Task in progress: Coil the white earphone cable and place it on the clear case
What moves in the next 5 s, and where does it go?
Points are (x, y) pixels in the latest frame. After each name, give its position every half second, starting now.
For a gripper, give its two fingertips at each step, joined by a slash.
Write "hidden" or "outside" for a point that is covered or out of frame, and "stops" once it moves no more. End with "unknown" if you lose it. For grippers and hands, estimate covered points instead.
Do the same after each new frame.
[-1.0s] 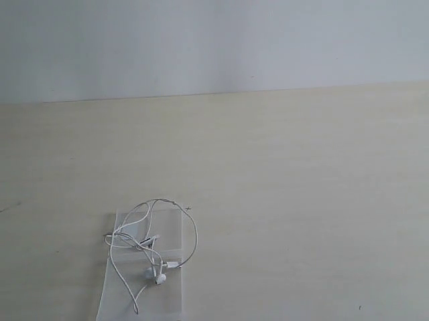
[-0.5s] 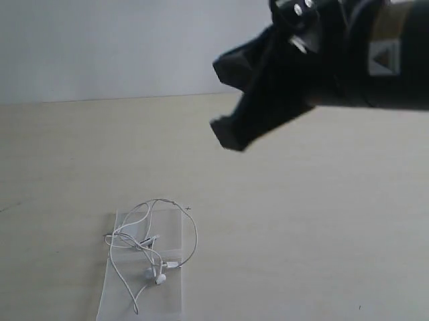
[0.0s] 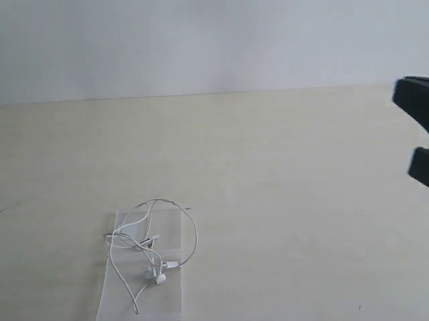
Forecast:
robot's right gripper: (395, 91)/(396, 90) outside outside outside outside stops

